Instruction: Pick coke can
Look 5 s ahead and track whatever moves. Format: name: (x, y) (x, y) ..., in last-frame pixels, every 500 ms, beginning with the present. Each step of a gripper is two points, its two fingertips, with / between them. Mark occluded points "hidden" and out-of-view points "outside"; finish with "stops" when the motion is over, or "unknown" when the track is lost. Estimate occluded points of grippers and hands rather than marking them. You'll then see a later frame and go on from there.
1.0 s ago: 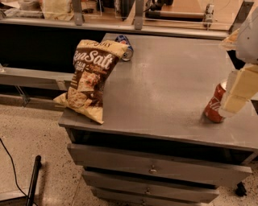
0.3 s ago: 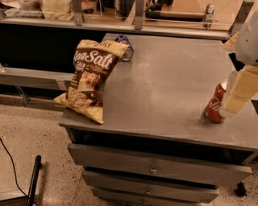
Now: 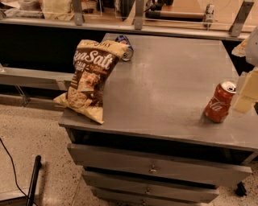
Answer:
red Coca-Cola can: (223, 101) (223, 101) (223, 101) (223, 101) (223, 101) (223, 101) (223, 101) (223, 101) (223, 99) (225, 93) (232, 78)
robot gripper with yellow fingers: (235, 113)/(233, 52) (243, 112)/(244, 54) (243, 111)/(245, 55) (236, 109)/(239, 57) (228, 111)/(230, 60) (225, 112)/(228, 62) (222, 115)/(227, 68) (218, 110)/(222, 74) (216, 102)/(218, 82) (219, 96)/(221, 76) (226, 80)/(228, 60)

